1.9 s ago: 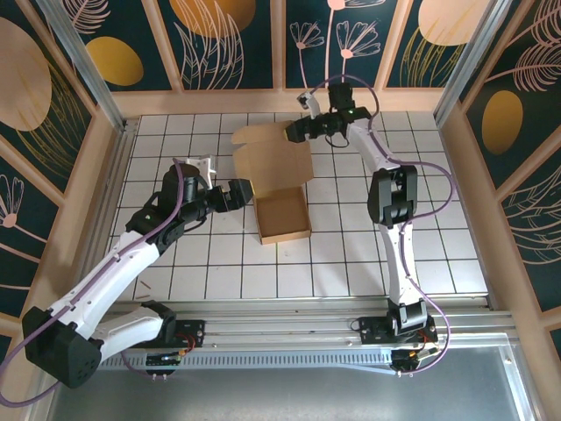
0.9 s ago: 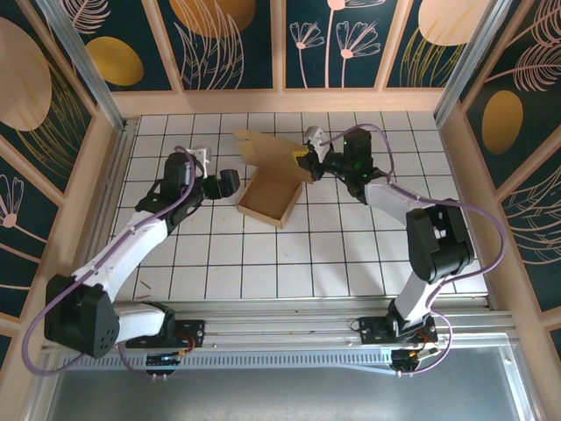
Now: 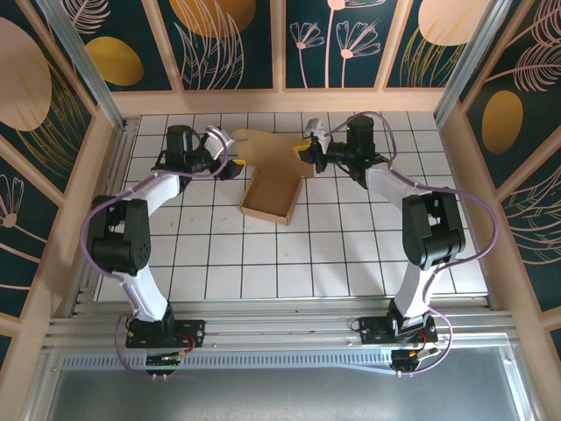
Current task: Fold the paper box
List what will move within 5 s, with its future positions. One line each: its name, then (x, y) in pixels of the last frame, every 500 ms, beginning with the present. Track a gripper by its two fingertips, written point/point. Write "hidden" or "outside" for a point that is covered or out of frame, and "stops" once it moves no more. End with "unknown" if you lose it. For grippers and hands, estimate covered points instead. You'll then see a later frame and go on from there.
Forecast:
brown cardboard box: (273, 174) (274, 172) (274, 171) (280, 171) (280, 169) (283, 168) (286, 167) (287, 169) (288, 168) (290, 167) (292, 166)
robot's left gripper: (229, 142)/(244, 161) (243, 145)/(249, 157) (244, 151)/(247, 155) (254, 157)/(254, 157) (250, 157)/(250, 157) (254, 160)/(254, 160) (254, 160)/(254, 160) (255, 160)/(255, 160) (257, 157)/(257, 157) (261, 160)/(261, 160) (266, 163)/(266, 163)
robot's right gripper: (294, 149)/(294, 148) (294, 147)/(295, 146) (295, 145)/(295, 145) (296, 163)/(306, 151) (308, 160)/(317, 152) (316, 162)/(331, 151) (312, 156)/(322, 146) (307, 149)/(309, 147) (314, 158)/(317, 156) (314, 159)/(314, 159) (314, 162)/(315, 162)

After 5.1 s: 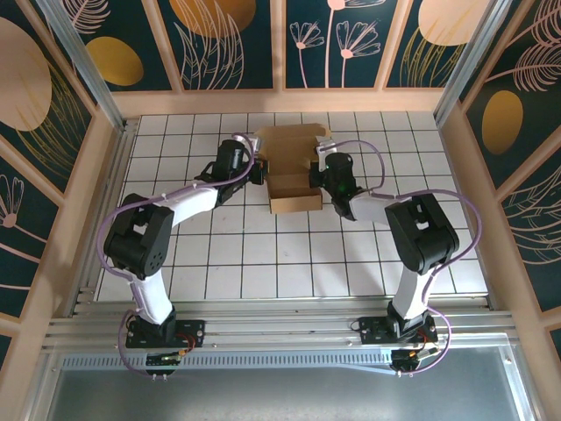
brown cardboard box: (293, 166) (295, 181) (298, 188) (295, 194) (287, 201) (284, 203) (283, 203) (282, 201) stops
robot's left gripper: (266, 164)/(266, 164) (270, 175)/(270, 175) (273, 180)/(273, 180) (274, 191)/(278, 191) (272, 215)/(276, 216) (233, 182)/(238, 182) (241, 184)/(241, 184) (256, 187)/(256, 187) (255, 191)/(255, 191) (244, 187)/(244, 187) (243, 160)/(243, 160)
robot's right gripper: (315, 163)/(315, 163) (318, 175)/(319, 175) (321, 180)/(321, 180) (322, 184)/(322, 184) (317, 194)/(317, 194) (317, 194)/(317, 194) (316, 194)/(316, 194) (315, 195)/(315, 195) (308, 202)/(319, 196) (309, 206)/(332, 196) (343, 190)/(346, 190)

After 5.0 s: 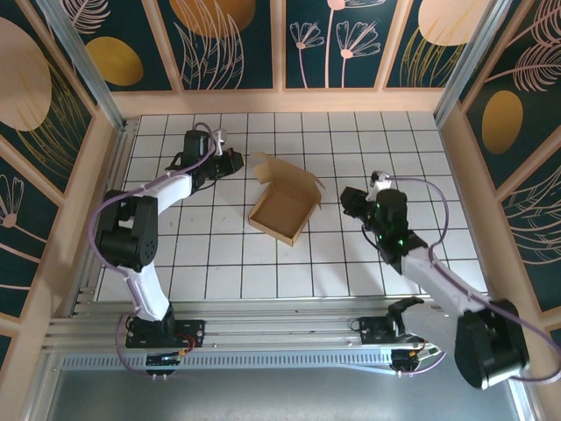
brown cardboard box: (285, 198) (285, 198) (286, 195) (285, 200) (284, 205) (283, 201) (282, 204) (282, 205) (282, 206) (282, 208) (282, 212)
robot's left gripper: (242, 160)/(242, 160) (255, 169)/(255, 169) (263, 176)/(263, 176) (264, 182)/(264, 182) (262, 187)/(262, 187) (263, 186)/(263, 186) (263, 186)/(263, 186) (260, 187)/(260, 187) (255, 190)/(255, 190) (223, 167)/(229, 166) (199, 167)/(217, 166)
robot's right gripper: (344, 189)/(347, 190) (326, 205)/(326, 205) (322, 206)/(322, 206) (317, 206)/(317, 206) (315, 207)/(316, 208) (310, 203)/(310, 203) (309, 205)/(309, 205) (308, 207)/(309, 207) (314, 203)/(315, 203) (339, 167)/(342, 168) (277, 177)/(279, 177)

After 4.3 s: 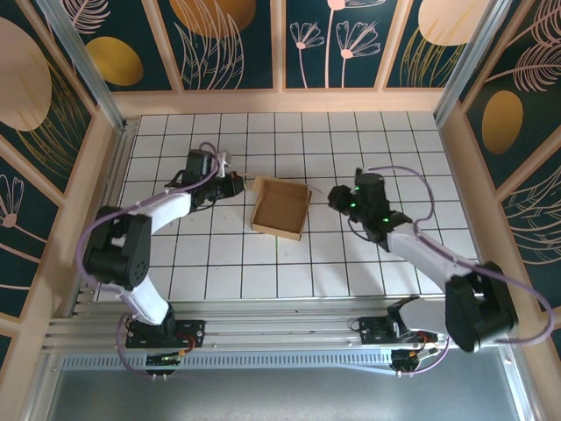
brown cardboard box: (281, 207) (282, 210) (282, 214) (282, 217) (283, 217) (283, 217) (286, 209) (290, 205) (295, 203) (300, 201) (302, 194)
robot's left gripper: (243, 184)/(243, 184) (206, 163)/(221, 161) (196, 171)/(215, 169) (207, 188)/(228, 184) (228, 204)/(248, 198) (250, 205)/(268, 197) (259, 210)/(274, 201) (261, 198)/(278, 190) (273, 199)/(285, 190) (280, 196)/(286, 191) (280, 191)/(286, 184)
robot's right gripper: (332, 193)/(332, 193) (293, 156)/(296, 156) (280, 207)/(282, 207) (281, 212)/(288, 211) (312, 192)/(333, 198) (299, 211)/(310, 219) (302, 207)/(307, 211) (312, 204)/(316, 207) (315, 204)/(318, 207) (321, 202)/(330, 209) (299, 227)/(323, 202)

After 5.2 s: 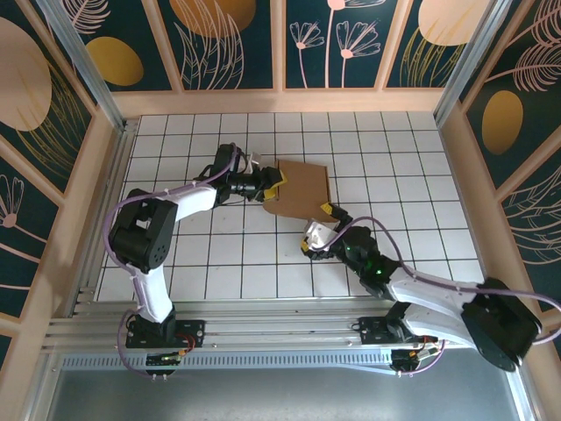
brown cardboard box: (302, 191) (296, 184) (291, 176) (287, 193) (283, 221) (283, 220) (283, 215) (279, 210) (282, 209) (289, 208) (289, 213)
robot's left gripper: (279, 190)/(285, 182) (277, 190)/(282, 181) (274, 185)/(284, 167) (202, 132)/(229, 129) (202, 191)/(225, 182) (209, 205)/(229, 196) (216, 225)/(224, 218) (245, 237)/(249, 232) (251, 232)/(256, 227) (234, 206)/(246, 195) (254, 220)/(265, 211)
robot's right gripper: (304, 236)/(322, 208) (307, 210)/(316, 190) (306, 203)/(311, 192) (293, 218)/(295, 203) (295, 229)/(297, 209) (285, 228)/(290, 197) (325, 172)/(339, 167) (319, 208)/(326, 210) (311, 209)/(316, 211) (329, 188)/(340, 199) (304, 216)/(310, 219)

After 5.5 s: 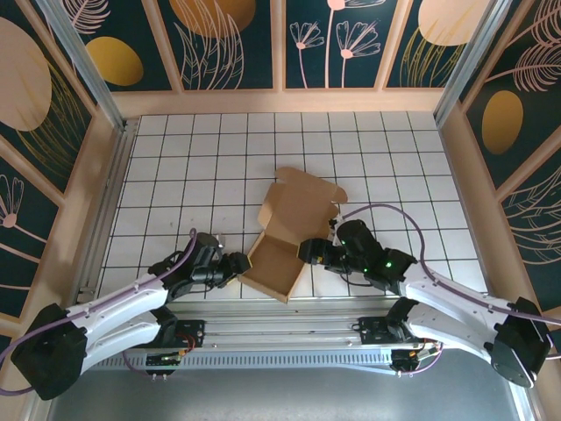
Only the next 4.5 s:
brown cardboard box: (292, 232) (290, 230) (291, 221) (292, 218) (292, 216) (291, 207) (290, 188) (292, 187) (291, 193) (289, 206)
robot's left gripper: (239, 273)/(250, 265) (242, 268)/(255, 258) (251, 249)/(259, 240) (236, 204)/(251, 198) (249, 192)/(262, 190) (263, 167)/(264, 167) (261, 162)/(262, 162) (263, 171)/(264, 171) (265, 183)/(268, 184) (262, 199)/(266, 199)
robot's right gripper: (299, 251)/(316, 257) (306, 255)/(322, 263) (315, 236)/(321, 238) (321, 200)/(342, 203) (319, 191)/(328, 191) (324, 170)/(324, 169) (321, 169)/(321, 169) (320, 174)/(320, 173) (317, 185)/(317, 185) (316, 199)/(316, 199)

